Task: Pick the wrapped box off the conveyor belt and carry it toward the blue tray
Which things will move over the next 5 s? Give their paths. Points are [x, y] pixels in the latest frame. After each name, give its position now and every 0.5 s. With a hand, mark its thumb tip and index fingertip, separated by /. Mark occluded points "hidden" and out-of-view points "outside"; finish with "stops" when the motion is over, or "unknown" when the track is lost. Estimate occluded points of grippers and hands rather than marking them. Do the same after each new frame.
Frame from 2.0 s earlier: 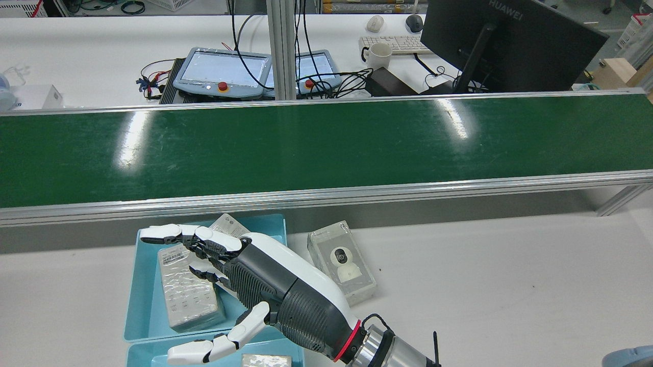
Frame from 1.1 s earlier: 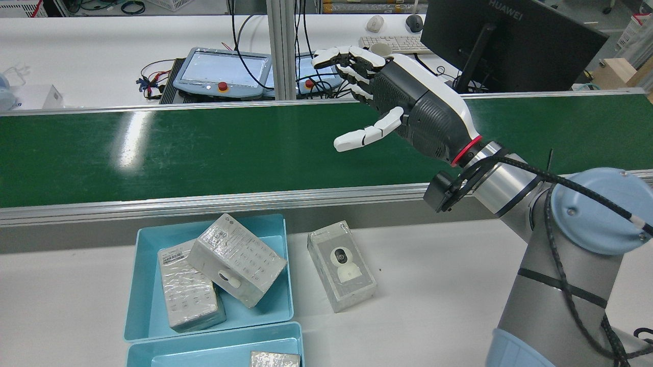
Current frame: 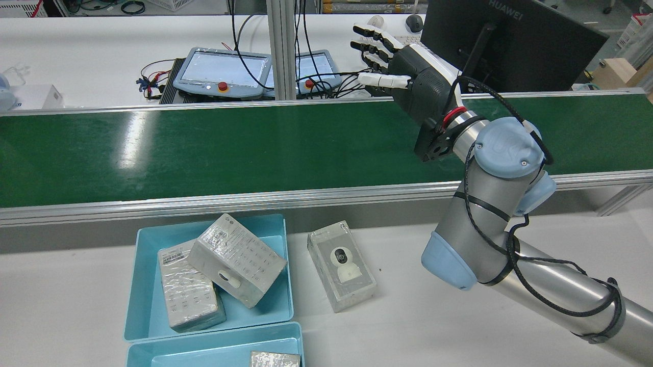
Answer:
tall wrapped white box: hidden [1, 137] [6, 128] [13, 120] [23, 117] [36, 116] [51, 115] [70, 114] [93, 113] [112, 112] [131, 111]
five-fingered robot hand: [359, 77]/[354, 29] [362, 76]/[355, 23] [362, 66]/[352, 9] [360, 65]/[349, 10] [360, 67]/[349, 12] [361, 67]/[349, 13] [361, 68]/[349, 15] [358, 75]/[347, 20] [349, 90]/[342, 32] [348, 90]/[341, 35] [348, 91]/[340, 39]

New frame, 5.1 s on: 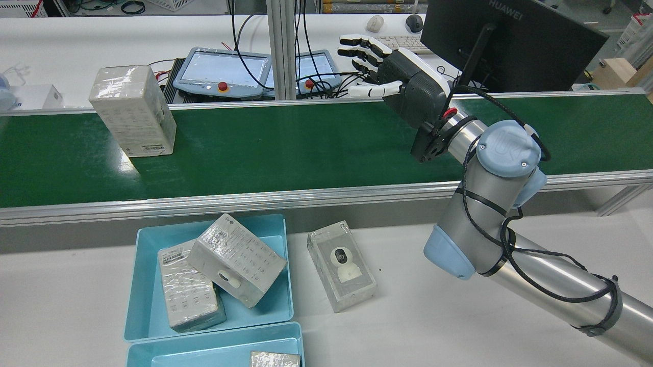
tall wrapped white box: [134, 111] [154, 110] [168, 109] [192, 108] [216, 108] [238, 107] [256, 106] [275, 105] [292, 105] [306, 106] [291, 105]
wrapped white box with hang tab: [237, 260] [237, 260] [237, 260] [237, 260] [237, 260] [238, 261] [242, 265] [246, 269] [251, 274] [256, 278] [126, 267]
flat wrapped white box: [191, 285] [191, 285] [191, 285] [191, 285] [191, 285] [191, 285] [191, 285] [192, 285] [191, 284] [190, 284] [177, 278]
long metal grabber tool: hidden hidden hidden hidden hidden hidden hidden hidden [115, 268] [137, 270] [70, 241]
five-fingered robot hand: [348, 91]/[340, 40] [349, 90]/[340, 41] [347, 92]/[339, 43] [334, 96]/[326, 47] [320, 99]/[314, 51] [311, 102]/[305, 55] [311, 103]/[304, 57] [310, 104]/[303, 59] [309, 106]/[302, 61] [306, 110]/[301, 65] [295, 96]/[287, 56]

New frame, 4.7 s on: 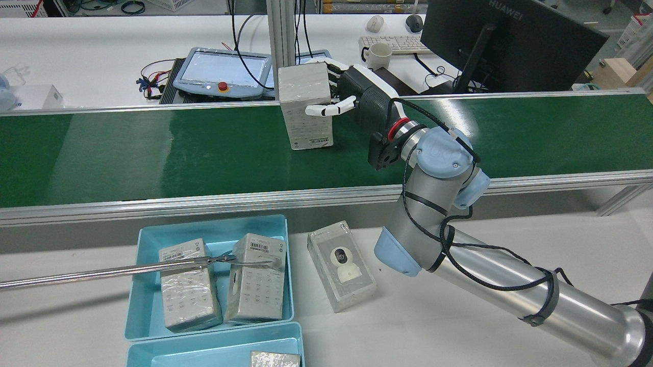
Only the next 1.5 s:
tall wrapped white box: [306, 106] [284, 105] [254, 145] [223, 185]
wrapped white box with hang tab: [256, 278] [61, 261] hidden hidden
flat wrapped white box: [190, 284] [171, 275] stops
long metal grabber tool: [137, 270] [37, 227] hidden hidden
five-fingered robot hand: [306, 110]/[301, 65] [289, 89]/[280, 51] [259, 130]/[242, 90] [228, 173]/[205, 129]

